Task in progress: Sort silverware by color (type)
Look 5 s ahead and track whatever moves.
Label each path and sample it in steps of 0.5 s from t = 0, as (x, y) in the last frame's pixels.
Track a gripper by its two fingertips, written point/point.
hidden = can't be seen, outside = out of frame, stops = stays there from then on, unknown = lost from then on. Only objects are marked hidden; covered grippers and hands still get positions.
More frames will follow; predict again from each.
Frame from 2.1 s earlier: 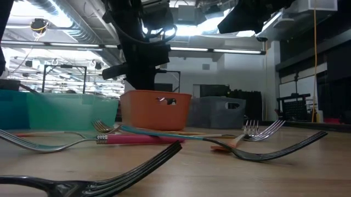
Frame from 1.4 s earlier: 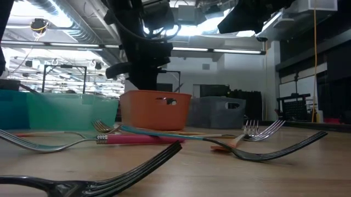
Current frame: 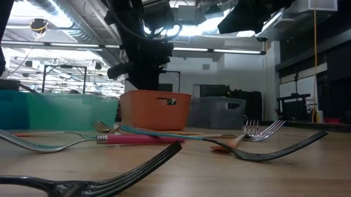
red-handled fork: (67, 133) (67, 133) (67, 133) (67, 133) (67, 133) (67, 133) (67, 133) (67, 133) (67, 133) (68, 133) (68, 103)
robot's left gripper: (156, 98)/(151, 101) (164, 88)/(160, 92) (179, 63)/(177, 65) (164, 55)/(162, 52) (136, 47)/(133, 42) (85, 85)/(80, 82) (73, 117)/(66, 118) (72, 135)/(65, 136) (71, 137)/(68, 138) (69, 135)/(69, 135) (74, 106)/(74, 106)

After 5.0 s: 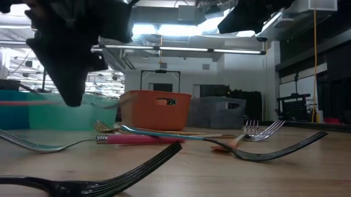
red-handled fork: (68, 103) (70, 68) (67, 40) (43, 48) (25, 83) (29, 86) (31, 88) (32, 89) hidden hidden hidden
robot's left gripper: (74, 106)/(74, 106) (87, 74)/(87, 74) (75, 33)/(74, 33) (41, 54)/(41, 54) (32, 84)/(32, 84) (35, 86)/(35, 86) (33, 89)/(34, 89) (31, 90)/(31, 90) (31, 92)/(31, 92) (27, 96)/(27, 96) (23, 100)/(24, 101)

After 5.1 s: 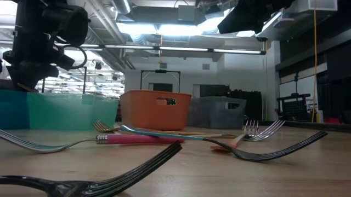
robot's left gripper: (23, 100)/(24, 101) (24, 100)/(24, 101) (26, 100)/(27, 101) (26, 101)/(27, 102) (47, 83)/(48, 83) (107, 52)/(107, 50) (162, 11)/(161, 1) (175, 71)/(171, 67) (175, 111)/(165, 114) (185, 144)/(174, 151) (181, 147)/(175, 150)

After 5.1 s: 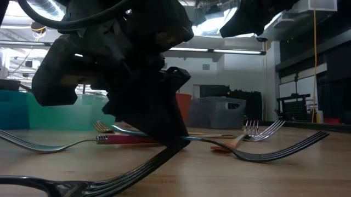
teal-handled fork: (221, 144) (216, 136) (204, 95) (193, 54) (193, 38) (196, 28) (197, 24) (198, 24) (201, 23) (206, 20) (210, 17)
robot's left gripper: (180, 147)/(176, 150) (183, 138)/(182, 138) (198, 85)/(198, 85) (198, 51)/(199, 51) (201, 29)/(202, 29) (206, 16)/(207, 15) (210, 11)/(211, 11) (210, 10)/(211, 9) (210, 12)/(212, 11) (205, 15)/(209, 14) (206, 12)/(211, 10)
robot's right gripper: (220, 34)/(221, 37) (220, 34)/(221, 37) (231, 9)/(232, 13) outside (228, 3)/(230, 8) outside/(218, 5) (210, 4)/(213, 9) (208, 3)/(210, 7) stops

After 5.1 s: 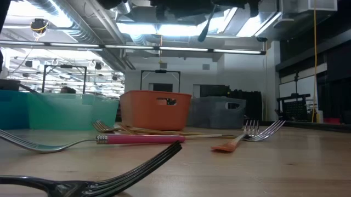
teal-handled fork: (211, 16) (214, 39) (218, 61) (220, 84) (220, 92) (213, 83) (213, 86) (215, 86) (216, 83) (214, 85) (211, 87)
robot's left gripper: (206, 10)/(211, 8) (206, 4)/(211, 2) (201, 27)/(206, 26) (202, 37)/(206, 36) (201, 39)/(206, 38) (201, 39)/(206, 38) (201, 39)/(206, 38) (200, 41)/(205, 40) (200, 42)/(204, 41) (200, 42)/(204, 41) (194, 20)/(198, 19)
robot's right gripper: (213, 2)/(213, 2) (226, 14)/(226, 14) (216, 47)/(216, 47) (214, 84)/(214, 84) (214, 93)/(214, 93) (205, 78)/(205, 78) (208, 86)/(208, 86) (208, 85)/(208, 85) (214, 83)/(214, 83) (206, 82)/(206, 82) (203, 81)/(203, 81)

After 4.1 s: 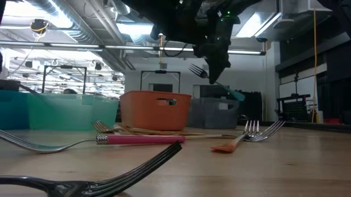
teal-handled fork: (216, 83) (213, 85) (210, 88) (208, 89) hidden hidden hidden hidden hidden hidden hidden
robot's left gripper: (200, 42)/(204, 41) (200, 42)/(204, 41) (188, 8)/(192, 6) (169, 10)/(172, 8) (166, 15)/(170, 13) (166, 15)/(170, 13) (168, 14)/(171, 12) (169, 15)/(171, 10) (164, 10)/(165, 3) outside (167, 28)/(170, 11)
robot's right gripper: (212, 83)/(212, 83) (206, 82)/(206, 82) (203, 81)/(203, 81) (206, 99)/(206, 99) (206, 103)/(207, 103) (206, 103)/(207, 103) (202, 102)/(205, 103) (202, 102)/(204, 103) (203, 102)/(205, 103) (209, 71)/(211, 72) (228, 36)/(228, 39)

